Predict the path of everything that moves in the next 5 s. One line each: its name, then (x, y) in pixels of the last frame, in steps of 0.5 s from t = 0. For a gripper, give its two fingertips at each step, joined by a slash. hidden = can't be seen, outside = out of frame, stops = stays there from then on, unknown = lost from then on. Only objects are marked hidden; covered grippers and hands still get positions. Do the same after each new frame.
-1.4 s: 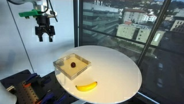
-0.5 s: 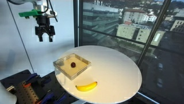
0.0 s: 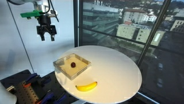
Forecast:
gripper: (53, 41)/(44, 41) (57, 39)/(48, 39) (59, 38)/(50, 37) (57, 37)/(49, 36) (57, 37)/(49, 36) (58, 39)/(50, 37) (60, 41)/(53, 39) (63, 42)/(56, 39) (67, 42)/(60, 39) (71, 42)/(64, 40) (74, 43)/(67, 40)

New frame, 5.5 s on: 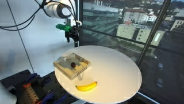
gripper: (75, 45)/(69, 43) (77, 47)/(71, 45) (78, 50)/(72, 48) (78, 51)/(71, 49) (78, 51)/(72, 49) (77, 51)/(72, 48) (77, 51)/(72, 48) (77, 52)/(71, 49) (77, 53)/(71, 50) (77, 55)/(72, 52) (77, 56)/(72, 53)

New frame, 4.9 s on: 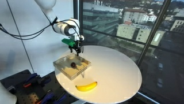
gripper: (77, 56)/(72, 53) (77, 57)/(72, 54) (77, 57)/(71, 54) (76, 59)/(70, 56) (76, 60)/(71, 57) (76, 61)/(70, 58) (76, 63)/(71, 59) (76, 64)/(71, 61) (76, 65)/(71, 62) stops

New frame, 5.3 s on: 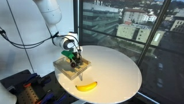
dark purple plum: (73, 65) (73, 65) (74, 65) (74, 65) (74, 65) (74, 65) (74, 63) (74, 61) (73, 60) (73, 57) (73, 55)
gripper: (77, 66)/(71, 62) (77, 66)/(72, 62) (77, 66)/(72, 63) (76, 66)/(73, 64) (76, 66)/(73, 64) (76, 65)/(72, 63) (75, 64)/(72, 62) (76, 62)/(72, 60) (76, 60)/(72, 58) (75, 58)/(72, 56) (75, 55)/(71, 54)

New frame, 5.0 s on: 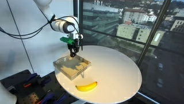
dark purple plum: (73, 55) (72, 52) (72, 52) (73, 53) (75, 54) (77, 56) (80, 57) (82, 59) (84, 61) (87, 63) (89, 66)
gripper: (75, 55)/(71, 54) (75, 53)/(71, 51) (75, 53)/(71, 51) (76, 54)/(72, 52) (78, 55)/(74, 53) (79, 57)/(76, 55) (82, 58)/(79, 56) (85, 61)/(81, 58) (86, 62)/(83, 59) (89, 64)/(86, 61) (92, 67)/(88, 64)

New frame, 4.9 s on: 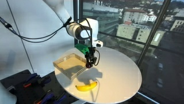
dark purple plum: (89, 66) (91, 68) (91, 69) (91, 71) (92, 73) (91, 75) (91, 77) (89, 78) (82, 80) (76, 82) (71, 83)
gripper: (91, 67)/(88, 63) (93, 69)/(90, 66) (94, 71)/(90, 67) (94, 72)/(90, 69) (94, 75)/(90, 71) (94, 77)/(91, 73) (94, 78)/(91, 74) (95, 78)/(90, 73) stops

